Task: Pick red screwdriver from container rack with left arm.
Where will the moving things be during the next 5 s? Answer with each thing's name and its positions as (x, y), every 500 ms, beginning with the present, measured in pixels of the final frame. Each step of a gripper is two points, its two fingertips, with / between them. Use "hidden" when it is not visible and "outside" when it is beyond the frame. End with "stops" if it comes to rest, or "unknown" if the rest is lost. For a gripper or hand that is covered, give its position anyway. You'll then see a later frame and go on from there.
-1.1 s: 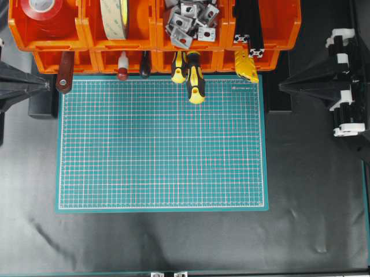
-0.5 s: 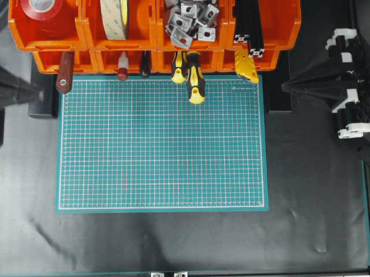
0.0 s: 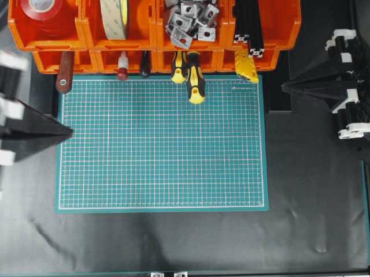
red screwdriver: (123, 58) (123, 58) (123, 58) (123, 58) (123, 58) (123, 58) (123, 58) (123, 58) (123, 58) (124, 63) (118, 91)
robot's left gripper: (70, 127)/(69, 132) (101, 130)/(101, 134) (112, 110)/(112, 114) (127, 97)/(128, 100) (130, 87)/(130, 90) (128, 70)/(133, 101) (125, 57)/(130, 93) (124, 57)/(128, 92) (126, 69)/(128, 81) (127, 75)/(129, 88) (112, 114)/(115, 128)
robot's right gripper: (288, 91)/(287, 84) (289, 93)/(288, 86) (291, 94)/(290, 87) (292, 99)/(291, 92) (295, 113)/(294, 106) (296, 118)/(295, 111) (298, 117)/(297, 110) (299, 118)/(297, 112) (300, 122)/(298, 115) (300, 123)/(299, 116) (310, 119)/(308, 112)

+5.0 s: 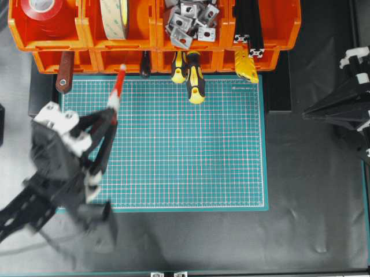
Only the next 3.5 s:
red screwdriver: (117, 89) (133, 174) (144, 165) (155, 154) (166, 142) (162, 142) stops
robot's left gripper: (112, 113)/(116, 126) (118, 201)/(121, 213) (151, 200)/(150, 210) (160, 167)/(156, 177) (161, 159)/(158, 169) (165, 143)/(158, 175) (151, 142)/(151, 181) (119, 127)/(129, 177)
robot's right gripper: (310, 119)/(308, 112) (314, 117)/(312, 110) (315, 117)/(313, 110) stops

